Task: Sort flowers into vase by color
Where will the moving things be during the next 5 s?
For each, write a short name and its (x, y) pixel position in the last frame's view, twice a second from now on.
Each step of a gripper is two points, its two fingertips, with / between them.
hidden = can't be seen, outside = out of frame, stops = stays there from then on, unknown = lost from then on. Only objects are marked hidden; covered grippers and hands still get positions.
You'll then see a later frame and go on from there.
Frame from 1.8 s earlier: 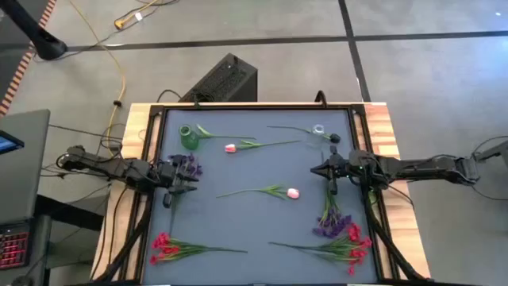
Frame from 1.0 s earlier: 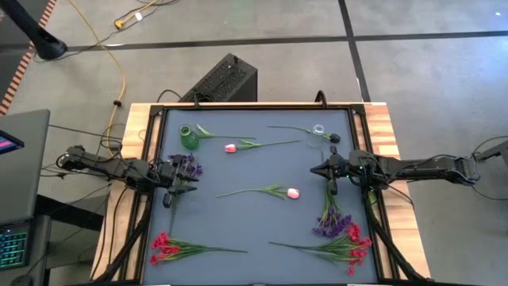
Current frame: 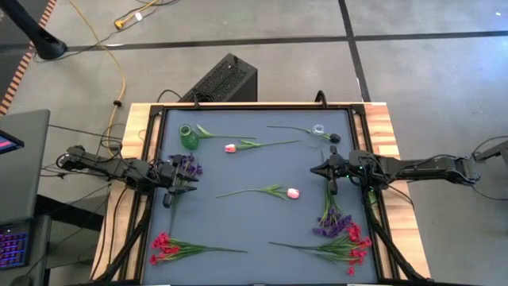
purple flower bunch: (330, 208) (330, 208) (330, 208) (330, 208) (330, 208) (330, 208) (330, 208) (330, 209) (323, 211) (304, 197) (280, 155)
robot's left gripper: (198, 182)/(197, 189) (198, 182)/(197, 189) (198, 170)/(198, 176) (205, 170)/(205, 177) (219, 158)/(220, 166) (224, 153)/(226, 160) stops
robot's right gripper: (310, 171)/(310, 170) (310, 171)/(310, 170) (310, 171)/(310, 170) (309, 167)/(309, 166) (309, 161)/(308, 158) (313, 163)/(305, 159) (327, 171)/(318, 169) (328, 177)/(321, 176) (323, 180)/(323, 180) (303, 174)/(303, 174) (265, 147)/(265, 147)

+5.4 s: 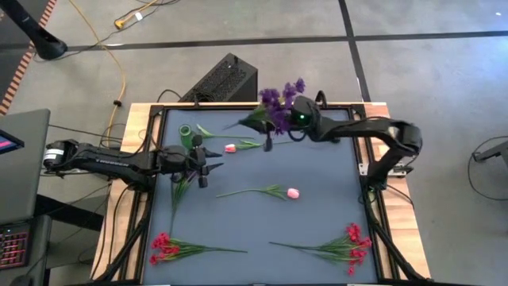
purple flower bunch: (271, 110) (238, 100) (230, 94) (217, 96) (213, 100) (210, 103) (201, 109) (187, 118) (180, 119) (186, 120) (186, 120)
robot's left gripper: (222, 156)/(223, 163) (222, 144)/(224, 151) (202, 147)/(205, 154) (178, 137)/(181, 142) (179, 138)/(182, 143) (179, 138)/(182, 143) (179, 139)/(183, 144) (180, 139)/(183, 144) (181, 142)/(184, 147) (193, 161)/(194, 167) (195, 183)/(195, 185)
robot's right gripper: (239, 122)/(239, 121) (211, 116)/(211, 115) (203, 115)/(203, 115) (192, 114)/(192, 114) (193, 117)/(193, 116) (194, 120)/(194, 119) (194, 126)/(195, 122) (193, 127)/(196, 117) (208, 128)/(211, 117) (237, 144)/(238, 133) (263, 176)/(262, 162)

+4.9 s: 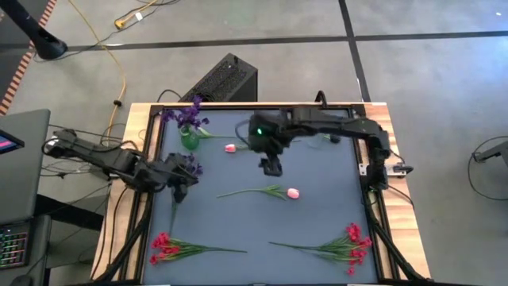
purple flower bunch: (182, 183) (182, 183) (182, 183) (181, 183) (192, 186) (218, 193) (233, 186) (195, 154) (160, 92) (135, 50) (142, 36)
robot's left gripper: (198, 180)/(198, 182) (183, 205)/(184, 207) (171, 205)/(180, 214) (170, 203)/(180, 212) (173, 210)/(178, 214) (193, 211)/(194, 211) (218, 194)/(218, 194) (212, 155)/(212, 155) (185, 109)/(185, 109) (159, 70)/(159, 70) (162, 64)/(162, 64)
robot's right gripper: (260, 169)/(259, 156) (265, 197)/(263, 183) (268, 221)/(265, 206) (273, 239)/(269, 224) (273, 242)/(269, 227) (272, 240)/(269, 225) (270, 234)/(268, 218) (264, 220)/(263, 204) (259, 198)/(258, 183) (255, 180)/(257, 166) (255, 182)/(256, 169)

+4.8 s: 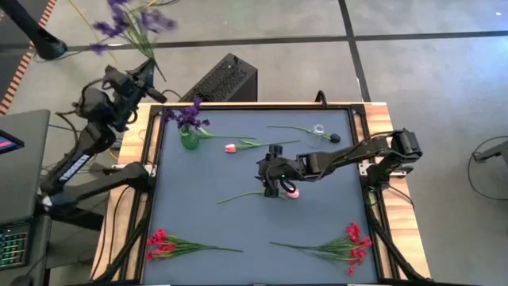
purple flower bunch: (137, 33) (148, 42) (159, 51) (163, 54) (174, 64) (188, 75) (182, 77) (171, 78) (159, 82) (152, 85) (154, 88)
robot's left gripper: (154, 60)/(154, 60) (166, 70)/(166, 70) (170, 81)/(170, 81) (171, 82)/(171, 82) (173, 87)/(173, 87) (176, 97)/(176, 97) (175, 104)/(175, 104) (167, 105)/(167, 105) (166, 110)/(166, 110) (170, 112)/(170, 112) (172, 114)/(172, 114)
robot's right gripper: (255, 178)/(257, 164) (256, 187)/(257, 174) (257, 193)/(257, 180) (257, 193)/(257, 180) (256, 193)/(255, 179) (255, 193)/(255, 179) (256, 197)/(255, 183) (255, 198)/(254, 184) (255, 195)/(254, 182) stops

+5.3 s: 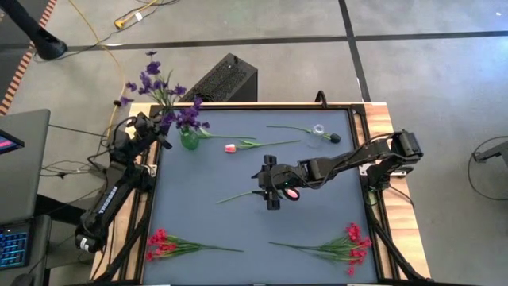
purple flower bunch: (157, 91) (157, 92) (164, 98) (175, 107) (174, 105) (176, 107) (176, 111) (174, 113) (171, 116) stops
robot's left gripper: (173, 115)/(173, 115) (173, 116)/(173, 116) (174, 118)/(176, 120) (178, 127)/(182, 130) (182, 133)/(185, 137) (182, 133)/(185, 137) (187, 139)/(190, 143) (193, 149)/(194, 154) (196, 160)/(196, 166) (196, 179)/(193, 186) (195, 190)/(191, 196)

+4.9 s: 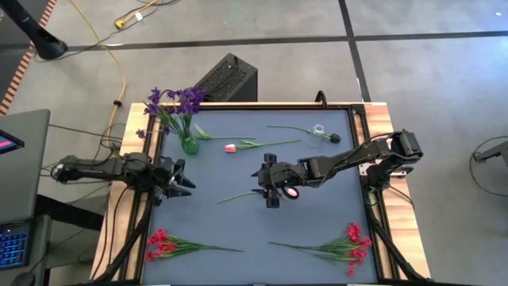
pink tulip: (256, 145) (256, 145) (256, 145) (256, 145) (256, 145) (256, 146) (256, 147) (256, 148) (269, 129) (283, 110) (304, 97)
robot's left gripper: (195, 188)/(191, 194) (199, 198)/(196, 205) (206, 191)/(204, 200) stops
robot's right gripper: (252, 191)/(251, 177) (251, 191)/(251, 177) (250, 190)/(250, 176) (245, 175)/(246, 162) (248, 157)/(250, 146) (263, 144)/(267, 133) (265, 152)/(267, 141) (266, 152)/(266, 149) (268, 144)/(268, 143) (292, 121)/(292, 121) (316, 102)/(316, 102)

